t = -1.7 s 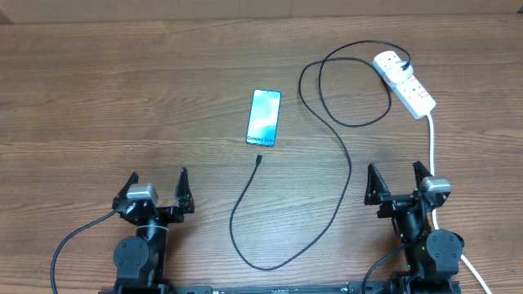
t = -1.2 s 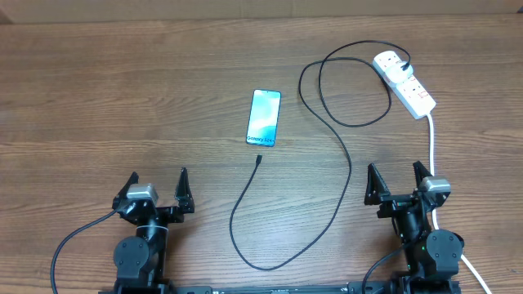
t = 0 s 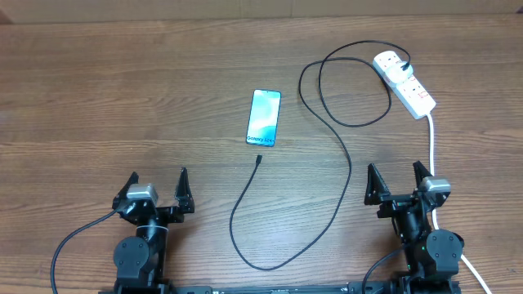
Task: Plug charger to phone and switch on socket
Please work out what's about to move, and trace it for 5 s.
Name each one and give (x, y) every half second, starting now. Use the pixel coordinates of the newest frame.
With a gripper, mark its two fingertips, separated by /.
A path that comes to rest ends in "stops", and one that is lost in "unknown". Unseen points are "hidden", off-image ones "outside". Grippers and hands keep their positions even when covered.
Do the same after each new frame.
robot's left gripper: (138, 174)/(181, 171) (151, 171)/(190, 171) (160, 156)/(202, 173) (181, 104)/(222, 128) (239, 105)/(286, 123) (238, 107)/(285, 113) (250, 107)/(291, 113) (245, 112)/(283, 114) (247, 113)/(284, 116) (249, 106)/(286, 109) (251, 104)/(287, 105)

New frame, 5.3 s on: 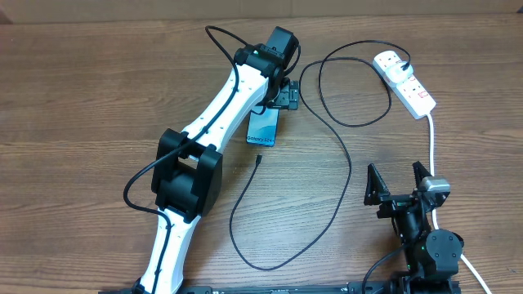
robot's left gripper: (252, 103)/(288, 103) (250, 107)/(286, 108) (247, 115)/(282, 119) (248, 116)/(283, 120) (249, 117)/(284, 121) (245, 117)/(280, 119) (247, 117)/(281, 120) (251, 118)/(279, 121) (252, 119)/(278, 121) (251, 124)/(274, 126) (252, 125)/(276, 126)

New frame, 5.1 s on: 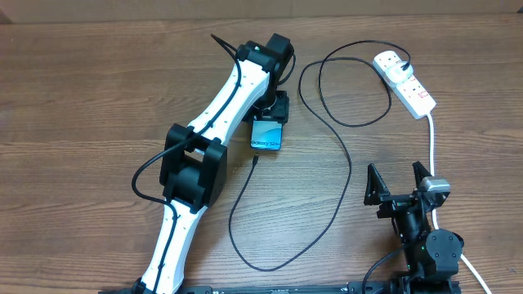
blue-screen smartphone: (268, 120) (286, 108) (275, 82) (264, 67) (264, 67) (264, 69) (260, 81) (247, 96) (259, 86) (273, 79) (272, 79)
robot's left gripper: (257, 122)/(280, 123) (278, 125)/(298, 114) (269, 84)/(273, 61) (263, 78)/(265, 53) (263, 78)/(265, 53) (264, 78)/(265, 54) (255, 94)/(264, 74) (225, 102)/(249, 95) (251, 92)/(269, 75) (267, 90)/(281, 67) (270, 90)/(284, 67)
robot's right gripper: (373, 166)/(414, 163) (373, 166)/(414, 163) (373, 166)/(414, 163) (373, 166)/(414, 163) (370, 167)/(411, 162) (357, 208)/(398, 166) (373, 148)/(418, 132) (329, 138)/(350, 134) (309, 107)/(329, 120) (278, 88)/(307, 100) (271, 83)/(301, 92)

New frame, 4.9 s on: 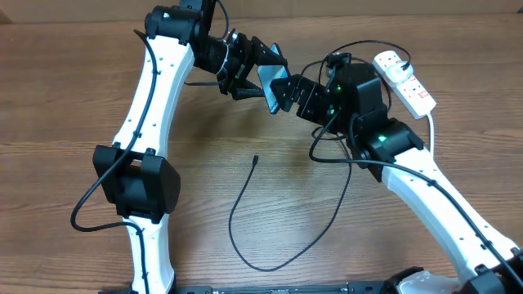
blue-screen smartphone: (274, 78) (266, 80) (266, 81) (269, 83) (272, 85) (274, 87) (275, 88) (279, 94) (282, 99) (289, 91) (304, 74)
robot's left gripper: (269, 90)/(283, 67) (263, 91)/(278, 68) (256, 91)/(272, 69) (262, 94)/(278, 71) (263, 94)/(279, 72) (265, 96)/(282, 74) (267, 96)/(283, 74) (267, 96)/(283, 74) (267, 96)/(285, 74) (239, 78)/(257, 56) (174, 79)/(196, 65)
robot's right gripper: (273, 85)/(303, 96) (271, 82)/(302, 90) (269, 87)/(291, 92) (269, 93)/(290, 98) (274, 92)/(290, 96) (277, 93)/(288, 96) (279, 95)/(286, 96) (282, 95)/(284, 96) (283, 97)/(284, 97) (284, 95)/(285, 95) (321, 74)/(321, 74)

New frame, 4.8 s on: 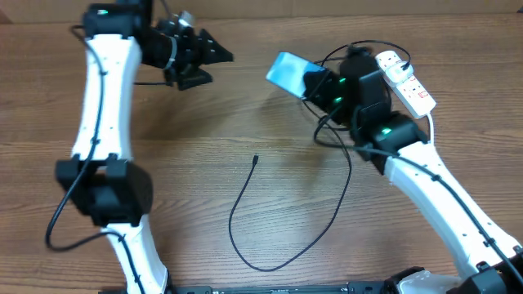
blue-screen smartphone: (299, 78) (306, 70) (297, 73) (290, 72) (289, 76) (279, 76) (267, 76) (256, 64) (245, 67) (240, 67) (235, 64)
robot's left gripper: (211, 76)/(227, 58) (157, 95)/(184, 86) (159, 144)/(187, 137) (169, 158)/(194, 146) (168, 167)/(193, 156) (166, 135)/(188, 121) (207, 100)/(217, 80) (236, 85)/(242, 62) (238, 76)/(241, 56) (240, 72)/(242, 58) (241, 66)/(241, 66)
robot's right gripper: (310, 77)/(310, 77) (321, 74)/(321, 74) (317, 75)/(317, 75) (312, 75)/(312, 75) (310, 78)/(310, 78) (307, 77)/(307, 77) (290, 81)/(290, 81) (274, 70)/(274, 71) (264, 76)/(264, 76) (259, 78)/(259, 79) (256, 73)/(255, 79)

